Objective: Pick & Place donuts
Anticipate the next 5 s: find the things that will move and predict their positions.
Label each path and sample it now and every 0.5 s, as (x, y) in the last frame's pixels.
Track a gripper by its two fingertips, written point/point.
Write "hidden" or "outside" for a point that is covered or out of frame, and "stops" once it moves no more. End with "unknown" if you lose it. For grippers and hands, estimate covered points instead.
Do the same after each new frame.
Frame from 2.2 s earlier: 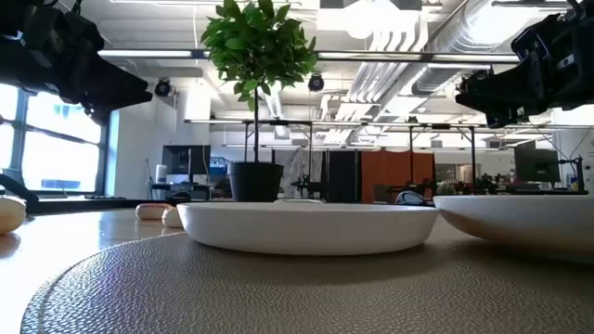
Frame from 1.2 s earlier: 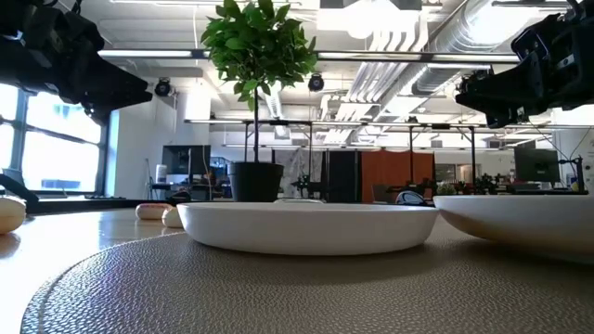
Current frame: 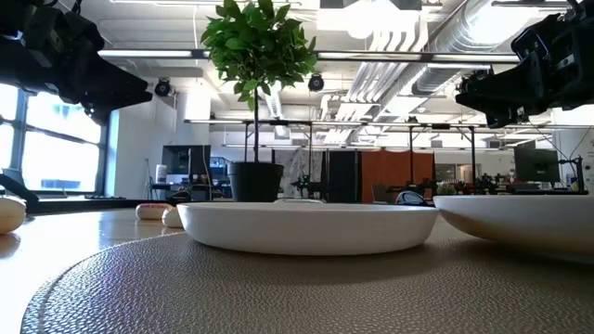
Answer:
robot's left gripper: (152, 96)/(147, 86) (152, 96)/(147, 86) (152, 96)/(147, 86) (152, 96)/(147, 86) (152, 96)/(147, 86) (152, 96)/(147, 86) (152, 96)/(147, 86) (152, 94)/(148, 84) (154, 101)/(156, 93) (155, 97)/(155, 94) (151, 30)/(153, 25)
robot's right gripper: (466, 93)/(456, 102) (466, 93)/(456, 102) (466, 93)/(456, 102) (466, 93)/(456, 102) (465, 94)/(455, 100) (465, 92)/(455, 99) (462, 87)/(454, 98) (476, 13)/(461, 31) (538, 72)/(525, 94) outside outside

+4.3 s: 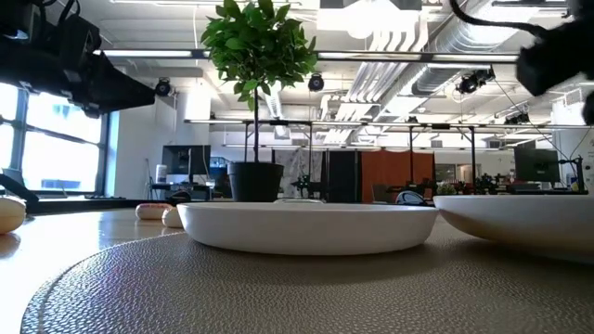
robot's left gripper: (155, 100)/(155, 94) (157, 56)/(158, 55) (154, 39)/(155, 34) (154, 34)/(153, 24) (155, 31)/(151, 17) (155, 33)/(151, 19) (158, 55)/(154, 41) (154, 28)/(149, 14) (174, 17)/(171, 3) (221, 58)/(221, 50) (250, 58)/(254, 51)
robot's right gripper: outside outside outside outside outside outside (545, 127)/(544, 127) (579, 195)/(567, 198) (479, 134)/(472, 129) (461, 205)/(462, 198) (469, 216)/(473, 213)

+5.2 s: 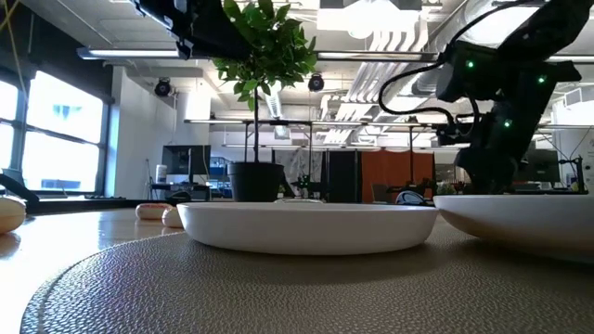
white frosted donut: hidden (453, 137) (517, 169) (504, 181) hidden hidden hidden hidden hidden hidden hidden
white frosted donut: (182, 217) (182, 217) (182, 217) (182, 217) (190, 211) (210, 197) (229, 182) (285, 108) (337, 16) (361, 31) (363, 35)
robot's left gripper: (249, 59)/(253, 52) (248, 61)/(252, 54) (247, 63)/(251, 56) (237, 75)/(238, 68) (193, 146)/(193, 142) (182, 209)/(181, 211) (185, 215)/(185, 215) (288, 90)/(288, 90) (327, 22)/(327, 22) (351, 37)/(351, 37) (353, 43)/(353, 41)
robot's right gripper: (472, 216)/(472, 215) (456, 133)/(456, 133) (523, 162)/(519, 164) (526, 148)/(506, 159) (400, 99)/(394, 100) (382, 98)/(378, 101) (382, 99)/(375, 98) (373, 55)/(361, 48) (378, 35)/(363, 24) (379, 25)/(364, 13) (372, 25)/(371, 24)

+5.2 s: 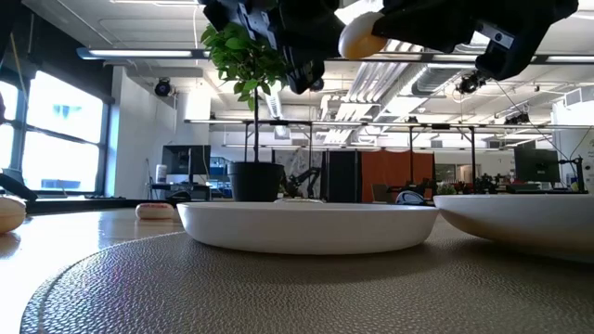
white frosted donut: (364, 36) (426, 125) (500, 151) (521, 176) hidden hidden hidden hidden hidden hidden hidden
pink frosted donut: (154, 212) (154, 212) (154, 212) (154, 212) (154, 212) (154, 212) (163, 205) (208, 170) (253, 136) (305, 98) (359, 68)
robot's left gripper: (355, 52)/(354, 40) (352, 77)/(354, 58) (347, 83)/(350, 64) (268, 75)/(268, 60) (176, 29)/(175, 17) (147, 80)/(149, 74) (146, 176)/(149, 178) (157, 212)/(160, 217) (180, 203)/(180, 204) (294, 78)/(294, 78) (354, 58)/(354, 58)
robot's right gripper: (372, 29)/(369, 27) (431, 115)/(429, 115) (504, 128)/(504, 128) (521, 169)/(518, 169) (535, 160)/(510, 159) (476, 107)/(453, 100) (374, 54)/(371, 58) (370, 63)/(366, 69) (372, 64)/(367, 68) (388, 57)/(376, 59) (385, 57)/(374, 59)

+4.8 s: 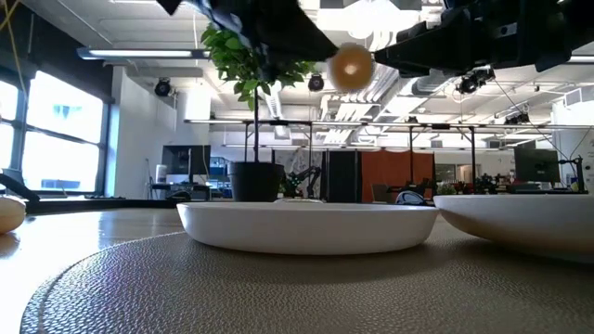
pink frosted donut: (351, 68) (370, 69) (368, 78) (397, 98) (426, 118) (455, 137) hidden hidden hidden hidden hidden
robot's left gripper: (336, 54)/(336, 54) (364, 48)/(364, 48) (357, 63)/(357, 63) (363, 54)/(363, 54) (365, 69)/(367, 65) (343, 58)/(347, 47) (304, 83)/(307, 70) (200, 100)/(199, 85) (96, 113)/(91, 103) outside outside
robot's right gripper: (387, 54)/(376, 57) (387, 61)/(376, 64) (385, 62)/(376, 65) (381, 66)/(378, 67) (387, 90)/(387, 90) (467, 120)/(467, 120) outside outside outside/(544, 60) (390, 38)/(385, 39) (361, 67)/(358, 64)

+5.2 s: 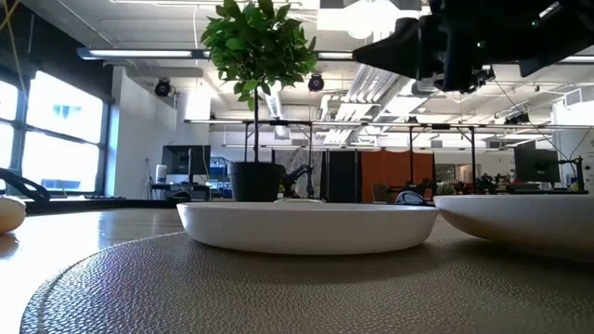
cream frosted donut: hidden hidden hidden hidden hidden hidden hidden hidden (5, 142) (149, 122) (294, 103)
robot's left gripper: outside outside outside outside outside outside outside outside outside (315, 53)/(315, 53) (370, 93)/(370, 93)
robot's right gripper: (355, 57)/(353, 55) (353, 42)/(350, 41) (369, 22)/(362, 22) (376, 39)/(367, 43) (376, 36)/(367, 35) outside (372, 10)/(365, 8) (373, 9)/(365, 8) (387, 22)/(372, 20) (418, 48)/(385, 53) (390, 91)/(374, 95)

